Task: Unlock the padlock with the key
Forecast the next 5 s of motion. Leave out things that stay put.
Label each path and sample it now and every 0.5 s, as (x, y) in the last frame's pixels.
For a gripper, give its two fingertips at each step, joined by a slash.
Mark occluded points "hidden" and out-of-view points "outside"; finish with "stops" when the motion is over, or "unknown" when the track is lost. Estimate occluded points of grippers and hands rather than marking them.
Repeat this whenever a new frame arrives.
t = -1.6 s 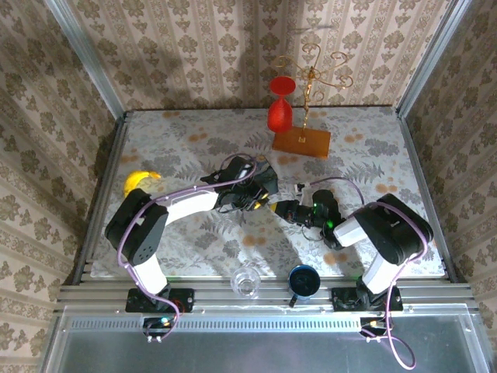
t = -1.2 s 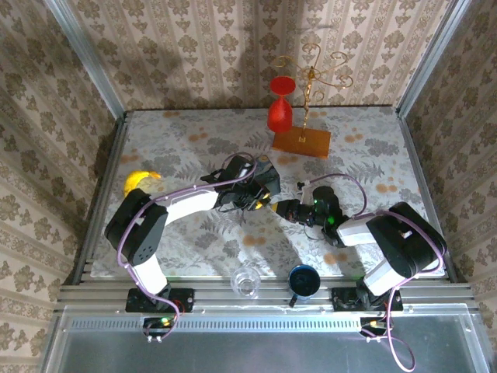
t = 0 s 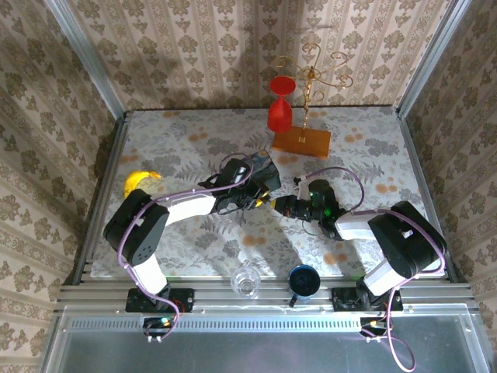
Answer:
robot's left gripper: (264, 198)/(268, 193) (264, 198)/(268, 193) (264, 197)/(268, 192) (267, 204)/(276, 190) (259, 210)/(271, 192) (247, 204)/(260, 189) (249, 202)/(263, 188) (252, 200)/(264, 189) (254, 198)/(262, 191) stops

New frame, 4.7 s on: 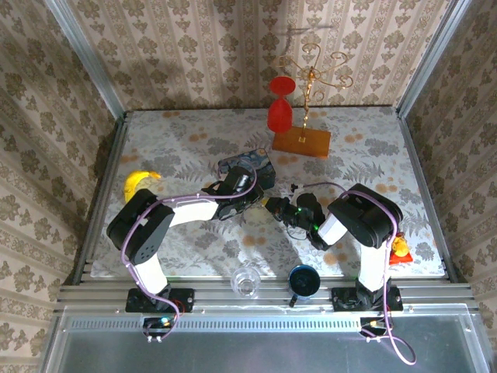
robot's right gripper: (264, 202)/(264, 202) (265, 203)/(267, 205) (273, 200)/(278, 202) (278, 205)/(283, 204) (268, 205)/(273, 204) (264, 206)/(269, 204) (268, 204)/(272, 202) (266, 205)/(271, 203) (265, 204)/(271, 202) (271, 213)/(277, 210) (269, 209)/(275, 206)

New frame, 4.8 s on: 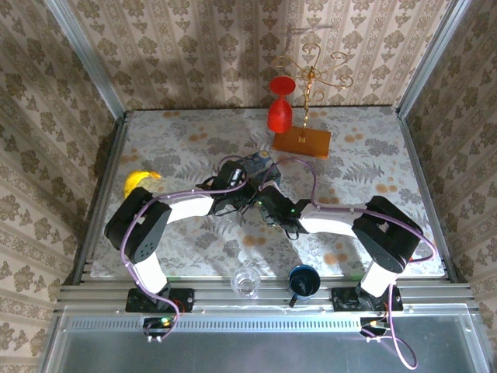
robot's left gripper: (262, 196)/(262, 196) (263, 197)/(263, 197) (263, 197)/(263, 197) (262, 196)/(262, 196) (264, 195)/(264, 195) (263, 197)/(263, 197) (262, 200)/(262, 199) (260, 201)/(260, 201) (258, 203)/(262, 199) (243, 206)/(255, 194) (215, 186)/(238, 175)
robot's right gripper: (269, 210)/(275, 207) (270, 206)/(275, 204) (271, 204)/(272, 203) (270, 203)/(270, 203) (271, 203)/(271, 203) (270, 206)/(270, 206) (268, 207)/(271, 207) (270, 200)/(277, 201) (269, 202)/(277, 202) (266, 201)/(274, 202) (264, 198)/(271, 199)

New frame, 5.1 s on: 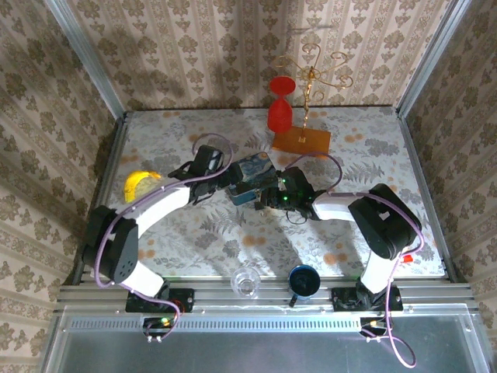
robot's right gripper: (263, 197)/(270, 198) (262, 197)/(268, 198) (260, 195)/(265, 196) (260, 195)/(265, 196) (261, 198)/(265, 199) (260, 201)/(264, 202) (259, 201)/(263, 202) (257, 201)/(261, 202) (258, 201)/(258, 201) stops

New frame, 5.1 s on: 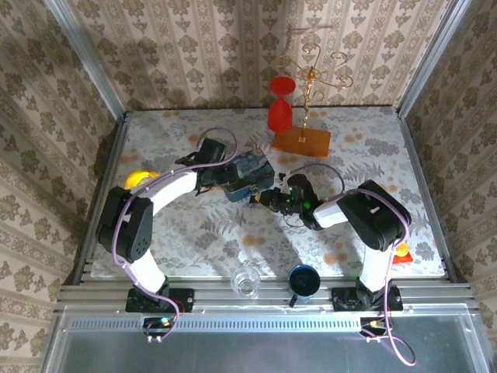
small padlock: (253, 199) (252, 196) (252, 195) (252, 193) (252, 191) (254, 189) (258, 188) (261, 183) (265, 183) (268, 190) (269, 187)
small key: (253, 204) (252, 203) (252, 202) (252, 200) (252, 198) (255, 196) (258, 194) (262, 190) (265, 190) (269, 195) (269, 194)
robot's right gripper: (259, 198)/(259, 198) (258, 195)/(258, 195) (259, 194)/(259, 194) (259, 191)/(259, 191) (258, 190)/(258, 190) (260, 188)/(260, 188) (264, 187)/(264, 187) (267, 181)/(267, 181) (272, 183)/(272, 183) (275, 189)/(275, 189) (276, 186)/(276, 186)

